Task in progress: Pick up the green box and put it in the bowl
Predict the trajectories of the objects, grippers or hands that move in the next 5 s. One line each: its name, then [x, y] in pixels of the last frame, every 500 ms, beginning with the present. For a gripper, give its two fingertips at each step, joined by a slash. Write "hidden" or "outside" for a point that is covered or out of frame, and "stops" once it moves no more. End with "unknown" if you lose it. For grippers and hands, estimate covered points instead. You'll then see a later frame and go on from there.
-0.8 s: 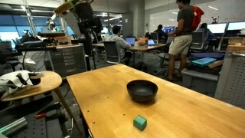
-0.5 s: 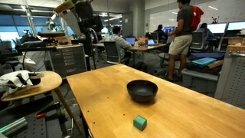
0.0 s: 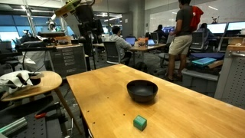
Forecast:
green box: [140, 123] [140, 123] [140, 123] [140, 123] [140, 123] [140, 123] [140, 123] [140, 123] [140, 123] [139, 122] [139, 113]
gripper: [101, 43]/[90, 44] [109, 48]/[97, 50] [116, 60]/[102, 61] [125, 76]/[109, 74] [134, 92]/[117, 87] [144, 105]/[126, 99] [151, 120]/[132, 111] [153, 124]/[134, 114] [147, 128]/[133, 120] [143, 126]/[134, 121] [142, 118]/[134, 113]

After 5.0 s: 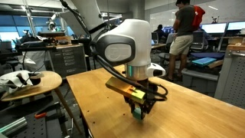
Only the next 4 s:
green box: [139, 113] [141, 99] [142, 93] [142, 87] [143, 89] [145, 95] stops
gripper: [142, 118]/[134, 113] [147, 103]/[137, 99] [147, 84]/[138, 83] [144, 82]/[137, 81] [150, 89]/[142, 88] [156, 91]/[142, 88] [159, 87]/[144, 84] [162, 76]/[145, 74] [162, 78]/[145, 76]

